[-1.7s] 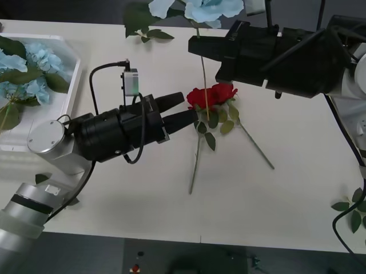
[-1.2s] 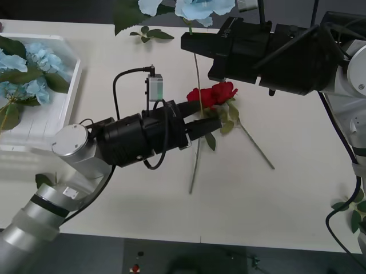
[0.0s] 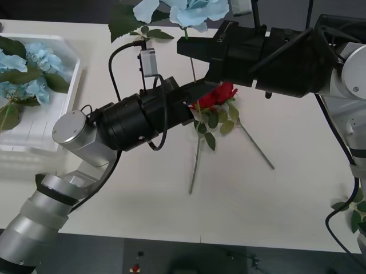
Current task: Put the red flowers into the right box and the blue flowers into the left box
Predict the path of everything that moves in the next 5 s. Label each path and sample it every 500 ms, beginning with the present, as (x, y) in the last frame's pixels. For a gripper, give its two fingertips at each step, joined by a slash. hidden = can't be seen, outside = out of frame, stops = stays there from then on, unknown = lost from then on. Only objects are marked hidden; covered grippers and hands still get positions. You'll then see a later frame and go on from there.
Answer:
blue hydrangea: (180, 34) (172, 19) (93, 11) (14, 3) (12, 13) (3, 44) (8, 73) (9, 71) stops
red rose with light leaves: (236, 117) (236, 117) (236, 117) (236, 117) (236, 117) (236, 117) (236, 117) (237, 117) (238, 118) (249, 105) (303, 77)
robot's left gripper: (213, 81)/(213, 81) (210, 77)/(210, 77) (126, 52)/(126, 52) (46, 46)/(46, 46) (15, 61)/(15, 61) outside outside (6, 67)/outside (85, 91)/(69, 83) (118, 107)/(100, 97) (129, 122)/(112, 109)
robot's right gripper: (178, 42)/(178, 42) (172, 48)/(184, 36) (169, 54)/(190, 33) (200, 75)/(224, 69) (230, 93)/(258, 86) (236, 112)/(263, 103) (228, 115)/(255, 109) (223, 116)/(248, 111) (235, 114)/(237, 113) (236, 112)/(236, 112) (296, 70)/(296, 70)

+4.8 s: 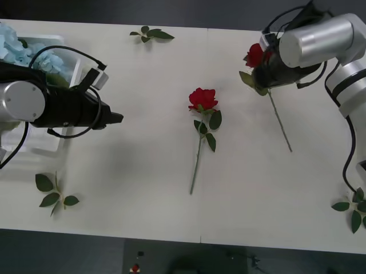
red rose with light leaves: (265, 86) (359, 64) hidden hidden hidden hidden hidden hidden hidden hidden hidden
red rose with dark leaves: (202, 128) (202, 128) (202, 128) (202, 128) (202, 128) (202, 128) (202, 128) (200, 124) (191, 98) (158, 55) (154, 15)
robot's left gripper: (120, 117)/(103, 105) (138, 123)/(122, 111) (163, 129)/(147, 114) (191, 119)/(175, 103) (203, 131)/(187, 117) (211, 128)/(197, 118) (206, 132)/(192, 123) (199, 126)/(199, 126) (188, 108)/(188, 108) (146, 43)/(146, 43) outside
robot's right gripper: (263, 82)/(263, 82) (357, 63)/(357, 63) outside outside outside outside (324, 87)/(357, 94) (304, 91)/(337, 96) (289, 84)/(319, 89) (269, 65)/(283, 66) (260, 78)/(261, 64)

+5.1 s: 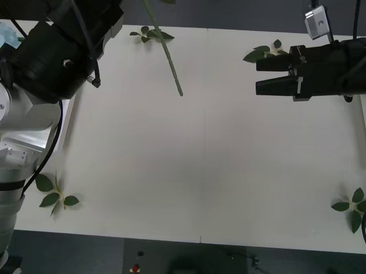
red rose with dark leaves: (153, 7) (174, 7) (218, 9) (220, 9) (217, 9) (221, 7) (270, 4) hidden hidden hidden hidden
robot's left gripper: outside outside outside outside outside (164, 6)/(161, 13) (96, 75)/(95, 77) (83, 87)/(78, 87) (87, 95)/(77, 79) (91, 90)/(90, 68) (108, 122)/(112, 89)
robot's right gripper: (256, 84)/(257, 65) (228, 87)/(228, 61) (197, 90)/(203, 65) (186, 86)/(191, 73) (188, 80)/(189, 79) (188, 79)/(189, 79) (236, 67)/(237, 67) (359, 70)/(359, 70) outside outside outside

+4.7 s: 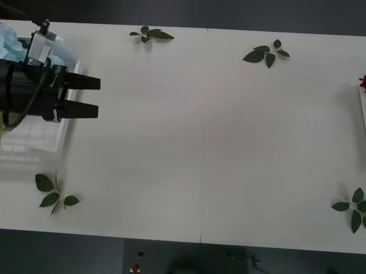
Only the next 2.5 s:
robot's left gripper: (96, 108)/(99, 84) (120, 124)/(120, 88) (128, 124)/(126, 88) (135, 109)/(128, 75) (135, 102)/(125, 70) (135, 102)/(125, 71)
robot's right gripper: outside outside outside outside outside (330, 103)/(328, 69)

